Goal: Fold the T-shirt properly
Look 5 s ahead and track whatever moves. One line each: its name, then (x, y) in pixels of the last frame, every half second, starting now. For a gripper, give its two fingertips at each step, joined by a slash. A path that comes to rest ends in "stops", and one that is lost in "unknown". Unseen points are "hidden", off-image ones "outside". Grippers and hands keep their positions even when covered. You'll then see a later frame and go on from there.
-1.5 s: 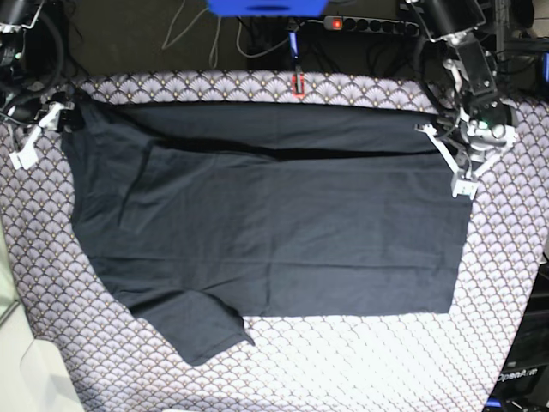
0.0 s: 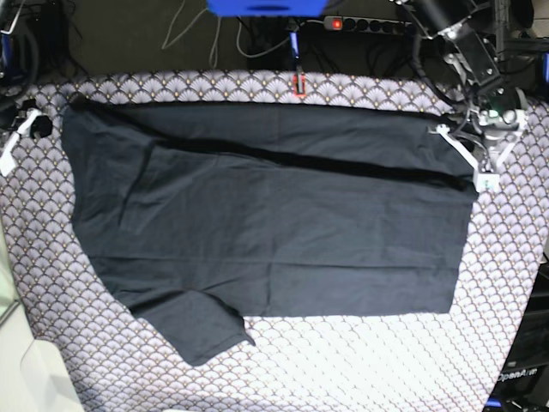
robot's left gripper: (465, 149)/(465, 149) (476, 179)/(476, 179) (490, 249)/(466, 251) (453, 282)/(429, 286) (447, 269)/(424, 274) (451, 277)/(428, 281) (451, 271)/(428, 275) (451, 266)/(427, 270) (451, 263)/(428, 267) stops
robot's right gripper: (52, 131)/(46, 131) (54, 178)/(36, 181) (92, 269)/(75, 269) (103, 276)/(85, 274) (119, 266)/(101, 266) (126, 268)/(108, 268) (132, 268)/(113, 268) (124, 265)/(120, 265) (102, 271)/(98, 271) (97, 283)/(85, 280) (106, 269)/(86, 265)

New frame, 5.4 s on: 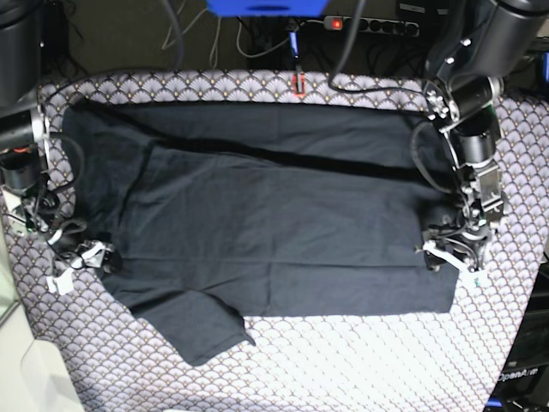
dark grey T-shirt: (262, 215) (262, 215) (262, 215) (262, 215) (262, 215) (262, 215) (262, 213) (262, 209) (262, 205) (263, 198) (263, 186)
robot's left gripper: (452, 257)/(429, 262) (473, 248)/(452, 257) (480, 249)/(448, 260) (468, 274)/(432, 280) (459, 269)/(425, 276) (455, 269)/(426, 275) (441, 271)/(439, 271) (449, 278)/(447, 278) (447, 259)/(446, 259) (465, 263)/(463, 263) (472, 247)/(470, 247)
robot's right gripper: (121, 266)/(101, 262) (113, 260)/(112, 260) (113, 260)/(111, 260) (113, 260)/(112, 259) (113, 260)/(111, 260) (113, 260)/(111, 260) (110, 259)/(109, 259) (98, 257)/(97, 257) (104, 235)/(103, 235) (103, 244)/(101, 244) (91, 215)/(90, 216)

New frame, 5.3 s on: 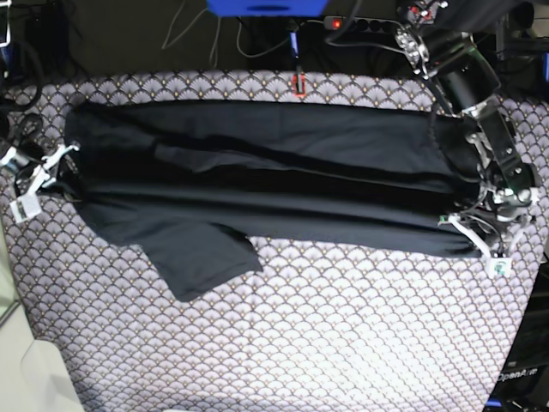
dark grey T-shirt: (262, 179) (262, 173) (262, 168) (261, 166) stops
robot's left gripper: (474, 244)/(472, 244) (473, 215)/(472, 214) (470, 204)/(469, 204) (483, 183)/(465, 182) (482, 180)/(465, 178) (502, 176)/(479, 175) (511, 181)/(487, 181) (513, 184)/(489, 184) (508, 181)/(483, 181) (513, 177)/(489, 177) (514, 180)/(489, 181)
robot's right gripper: (84, 198)/(83, 199) (81, 169)/(80, 170) (84, 160)/(82, 160) (74, 159)/(68, 161) (74, 159)/(67, 161) (54, 166)/(35, 169) (76, 201)/(55, 210) (140, 236)/(121, 248) (179, 242)/(159, 255) (180, 244)/(175, 248) (163, 246)/(162, 247)

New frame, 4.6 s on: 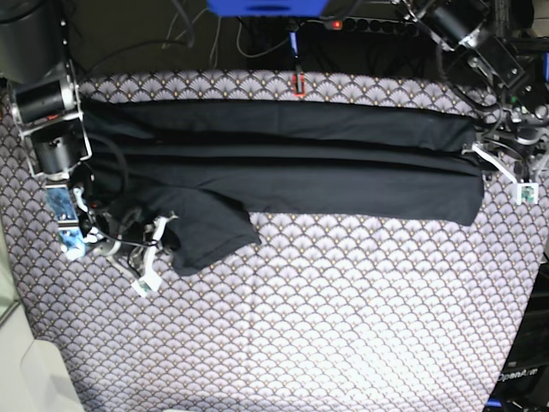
dark grey T-shirt: (262, 165) (263, 163) (266, 160) (270, 156) (274, 153) (274, 151) (274, 151) (274, 151) (274, 151) (273, 150) (268, 149)
robot's left gripper: (512, 177)/(488, 178) (513, 180)/(489, 181) (518, 180)/(494, 180) (517, 177)/(492, 177) (536, 156)/(513, 159) (547, 152)/(518, 157) (547, 158)/(518, 166) (527, 181)/(496, 188) (481, 173)/(453, 179) (472, 170)/(454, 174) (456, 173)/(452, 174)
robot's right gripper: (179, 244)/(178, 244) (160, 241)/(159, 242) (128, 189)/(126, 190) (134, 150)/(133, 151) (127, 140)/(126, 141) (110, 137)/(99, 143) (118, 134)/(102, 142) stops

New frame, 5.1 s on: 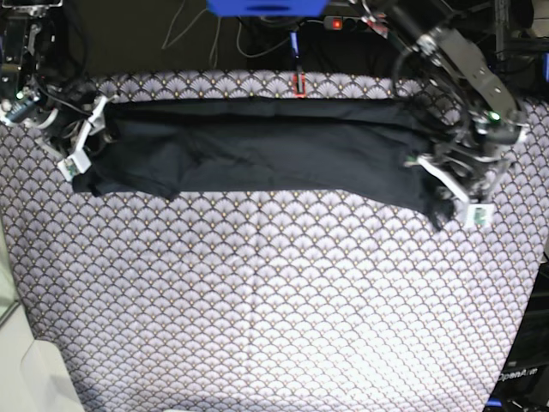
dark grey T-shirt: (265, 148) (242, 146) (219, 148) (216, 148) (216, 148) (216, 148) (216, 148) (216, 148) (216, 148) (217, 148) (224, 149)
robot's left gripper: (444, 191)/(440, 191) (362, 181)/(357, 178) (256, 168)/(252, 164) (237, 171)/(233, 167) (225, 174)/(209, 158) (317, 170)/(300, 159) (341, 160)/(305, 142) (340, 172)/(303, 152) (337, 173)/(300, 153) (332, 188)/(295, 168) (383, 168)/(345, 155)
robot's right gripper: (118, 136)/(102, 145) (118, 138)/(102, 146) (122, 136)/(107, 144) (122, 135)/(107, 143) (122, 135)/(106, 144) (112, 138)/(95, 148) (68, 155)/(45, 164) (74, 153)/(52, 156) (79, 152)/(58, 154) (79, 157)/(76, 158) (81, 173)/(78, 174)

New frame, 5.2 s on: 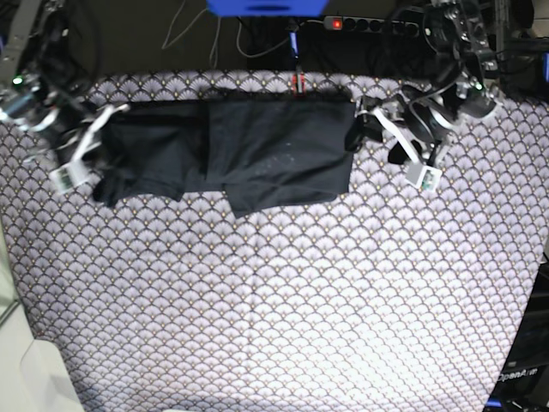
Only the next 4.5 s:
dark grey T-shirt: (226, 149) (250, 152) (266, 151) (278, 150) (287, 149) (292, 147) (292, 145) (289, 145) (286, 147) (284, 149)
robot's left gripper: (384, 160)/(347, 147) (389, 160)/(352, 146) (390, 161)/(352, 147) (390, 160)/(353, 146) (448, 157)/(411, 152) (448, 149)/(411, 144) (453, 142)/(416, 138) (428, 148)/(390, 134) (396, 176)/(357, 162) (380, 191)/(345, 182)
robot's right gripper: (112, 163)/(109, 165) (196, 189)/(192, 192) (289, 172)/(286, 175) (341, 170)/(338, 174) (372, 151)/(370, 154) (375, 163)/(373, 168) (399, 165)/(394, 177) (309, 155)/(307, 160) (271, 150)/(269, 154) (255, 153)/(253, 157)

